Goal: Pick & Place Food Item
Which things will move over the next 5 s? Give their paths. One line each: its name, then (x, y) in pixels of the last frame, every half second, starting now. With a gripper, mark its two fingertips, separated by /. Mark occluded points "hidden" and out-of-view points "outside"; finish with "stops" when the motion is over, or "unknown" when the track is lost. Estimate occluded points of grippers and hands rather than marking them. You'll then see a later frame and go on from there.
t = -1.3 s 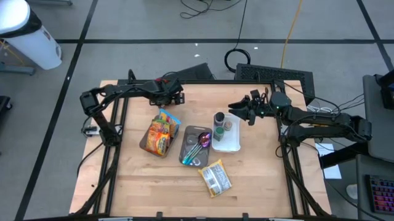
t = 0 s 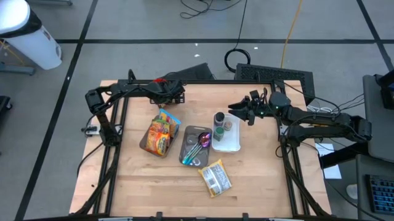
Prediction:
robot's left gripper: (165, 99)/(176, 99) (166, 102)/(176, 102) (180, 104)/(190, 104) (197, 93)/(205, 97) (188, 71)/(196, 74) (189, 82)/(195, 87) (190, 86)/(196, 91) (192, 94)/(197, 98) (192, 94)/(196, 99) stops
robot's right gripper: (228, 110)/(228, 106) (229, 112)/(228, 108) (228, 113)/(228, 108) (228, 113)/(228, 109) (231, 118)/(229, 115) (230, 109)/(229, 106) stops

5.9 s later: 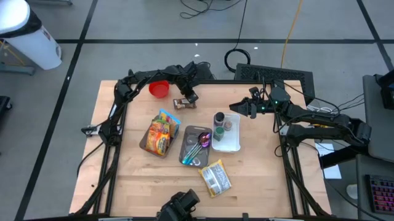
brown snack bar: (185, 103) (187, 102) (200, 96) (213, 91) (221, 88) (223, 87) (223, 88) (224, 88) (226, 89) (230, 97) (232, 112)
robot's left gripper: (192, 98)/(192, 98) (194, 94)/(194, 94) (204, 78)/(204, 78) (219, 76)/(219, 76) (228, 80)/(228, 80) (229, 80)/(229, 80) (229, 79)/(229, 79) (231, 80)/(231, 81) (230, 80)/(231, 81) (226, 60)/(227, 64) (187, 56)/(189, 61)
robot's right gripper: (230, 107)/(229, 106) (230, 108)/(229, 106) (230, 108)/(229, 106) (233, 97)/(232, 93) (231, 89)/(232, 81) (231, 80)/(234, 73) (233, 84)/(235, 77) (234, 84)/(234, 82) (233, 84)/(233, 84) (232, 94)/(232, 94) (232, 109)/(232, 109)

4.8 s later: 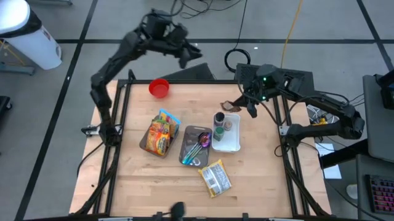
brown snack bar: (231, 106) (235, 121) (234, 127) (233, 133) stops
robot's left gripper: (201, 51)/(203, 55) (189, 68)/(191, 73) (214, 96)/(214, 100) (216, 86)/(214, 92) (204, 73)/(201, 79) (197, 71)/(194, 78) (198, 74)/(195, 81) (197, 77)/(197, 83) (175, 88)/(175, 94) (175, 111)/(174, 116) (185, 130)/(185, 134)
robot's right gripper: (232, 104)/(232, 104) (236, 118)/(236, 118) (238, 125)/(238, 125) (234, 130)/(234, 130) (233, 133)/(233, 133) (232, 132)/(232, 132) (230, 133)/(231, 132) (230, 134)/(232, 130) (230, 125)/(234, 122) (220, 110)/(221, 108) (226, 117)/(223, 113)

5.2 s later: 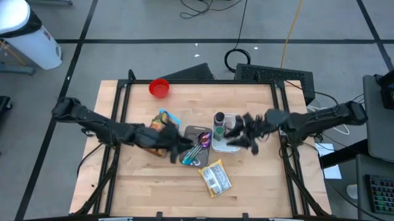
yellow and white snack packet: (215, 178) (215, 178) (215, 178) (215, 178) (215, 178) (215, 178) (215, 178) (215, 178) (215, 178) (216, 179) (221, 183)
robot's left gripper: (194, 142)/(195, 146) (206, 167)/(208, 172) (204, 180)/(206, 184) (202, 183)/(204, 187) (195, 179)/(198, 183) (198, 188)/(201, 192) (202, 186)/(206, 188) (201, 174)/(205, 175) (199, 171)/(204, 172) (201, 169)/(206, 170) (209, 174)/(210, 174)
robot's right gripper: (226, 143)/(223, 137) (231, 176)/(228, 169) (220, 177)/(218, 171) (217, 170)/(215, 164) (217, 173)/(216, 167) (224, 184)/(222, 178) (228, 181)/(226, 174) (229, 181)/(227, 174) (230, 183)/(228, 176) (230, 182)/(228, 175) (229, 180)/(227, 173)

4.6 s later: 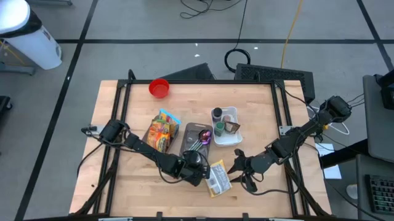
yellow and white snack packet: (217, 179) (222, 184) (222, 183) (222, 181) (223, 177) (225, 173) (232, 170) (238, 168) (240, 166) (248, 158) (245, 150)
robot's left gripper: (202, 170)/(205, 170) (211, 177)/(211, 177) (220, 177)/(220, 177) (220, 174)/(220, 174) (224, 167)/(224, 168) (225, 166)/(226, 166) (229, 167)/(230, 168) (229, 168)/(230, 169) (238, 157)/(239, 158) (251, 133)/(251, 133) (248, 127)/(248, 128)
robot's right gripper: (230, 182)/(228, 175) (229, 180)/(227, 173) (230, 175)/(227, 167) (234, 170)/(232, 162) (233, 172)/(231, 164) (235, 169)/(234, 165) (234, 165)/(234, 165) (241, 162)/(241, 162) (247, 159)/(247, 159) (252, 154)/(252, 154) (251, 143)/(251, 143)

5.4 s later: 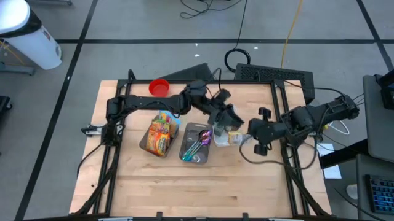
yellow and white snack packet: (238, 138) (238, 120) (236, 113) (233, 110) (237, 107) (239, 104) (239, 102) (238, 102) (228, 92) (191, 95) (173, 126)
robot's left gripper: (243, 123)/(240, 126) (238, 114)/(240, 111) (239, 108)/(243, 102) (238, 102)/(242, 96) (237, 99)/(241, 92) (237, 98)/(241, 92) (239, 96)/(240, 95) (239, 98)/(239, 98) (231, 87)/(231, 87) (191, 89)/(191, 89) (172, 124)/(172, 124)
robot's right gripper: (248, 133)/(248, 133) (249, 109)/(249, 109) (247, 99)/(247, 99) (241, 101)/(241, 101) (239, 102)/(239, 102) (237, 104)/(237, 104) (237, 105)/(237, 105) (235, 112)/(235, 110) (243, 111)/(247, 102) (245, 109)/(248, 102) (215, 121)/(215, 112)

